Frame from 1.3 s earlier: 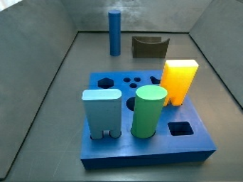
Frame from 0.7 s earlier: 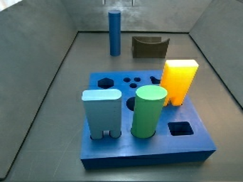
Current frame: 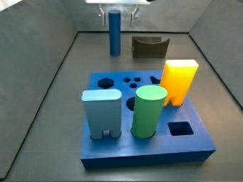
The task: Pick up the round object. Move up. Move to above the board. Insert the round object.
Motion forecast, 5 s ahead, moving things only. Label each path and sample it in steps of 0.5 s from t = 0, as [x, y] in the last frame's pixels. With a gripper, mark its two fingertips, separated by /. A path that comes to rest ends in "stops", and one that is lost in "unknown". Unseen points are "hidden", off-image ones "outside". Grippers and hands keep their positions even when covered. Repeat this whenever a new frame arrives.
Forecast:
dark blue cylinder: [115, 33] [116, 33] [117, 33] [117, 29] [117, 18] [115, 10] [115, 8] [115, 7] [115, 8] [117, 12] [130, 31]
gripper: [131, 26]/[107, 26] [123, 26]/[113, 26] [124, 26]/[113, 26] [124, 22]/[113, 22] [124, 8]/[112, 8] outside outside outside outside outside outside

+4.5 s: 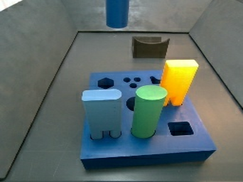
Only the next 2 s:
dark blue cylinder: [117, 12] [130, 31] [142, 50] [142, 62] [139, 71]
gripper: outside outside [158, 42]/[134, 42] [161, 56]/[138, 54] [152, 64]/[130, 62]

